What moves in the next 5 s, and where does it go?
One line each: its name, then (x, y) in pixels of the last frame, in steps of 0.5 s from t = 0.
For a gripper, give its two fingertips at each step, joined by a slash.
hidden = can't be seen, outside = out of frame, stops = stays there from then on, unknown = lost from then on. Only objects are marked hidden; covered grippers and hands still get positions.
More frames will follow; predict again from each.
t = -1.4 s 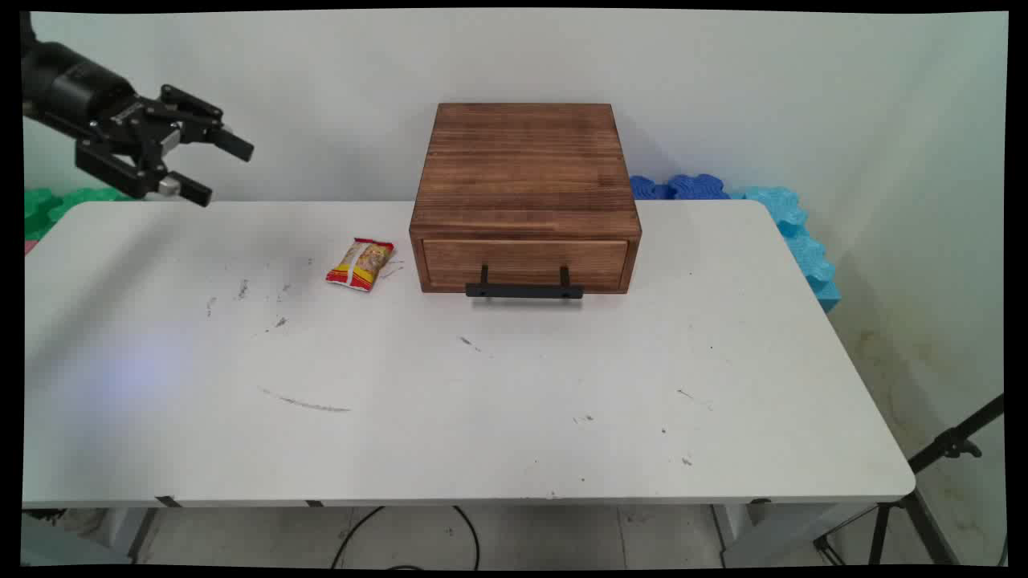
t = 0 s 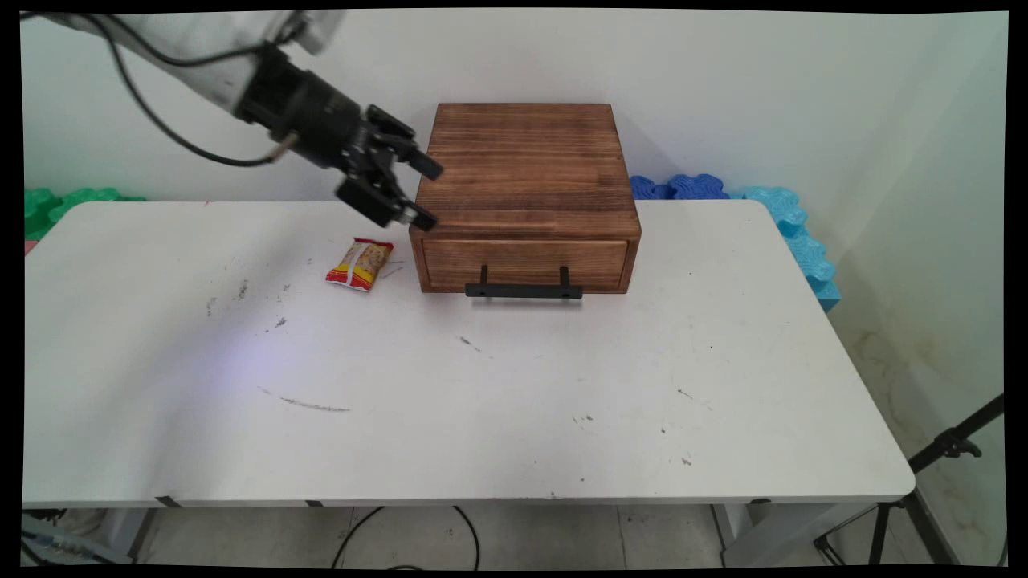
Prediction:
wooden drawer with black handle: (524, 265) (524, 265) (524, 265) (524, 265) (524, 265) (524, 266) (524, 271) (525, 282) (526, 293) (527, 305) (528, 319)
black robot gripper: (439, 172)/(432, 223) (485, 206)/(485, 259) (511, 236)/(511, 289) (521, 259)/(522, 311) (525, 272)/(527, 323) (528, 285)/(531, 336) (530, 303)/(534, 355) (531, 331)/(535, 386) (531, 359)/(537, 416) (532, 387)/(537, 448) (528, 416)/(533, 480)

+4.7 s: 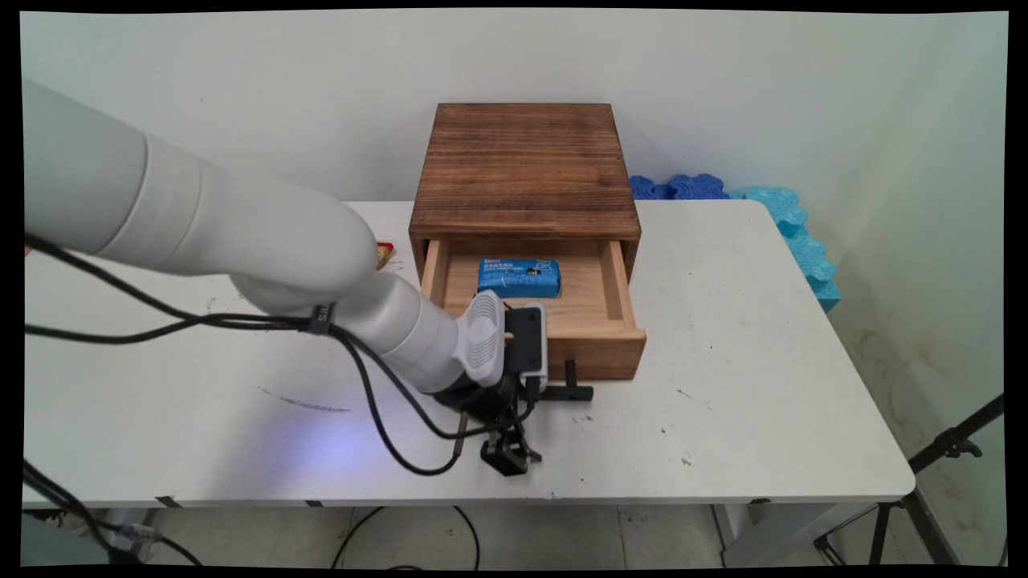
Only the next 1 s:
wooden drawer with black handle: (527, 310) (528, 324) (528, 337)
blue packet: (519, 278) (519, 297) (519, 315)
small yellow and black item: (496, 313) (495, 334) (493, 353)
black robot gripper: (532, 397)/(537, 459) (527, 426)/(532, 490) (527, 453)/(532, 520)

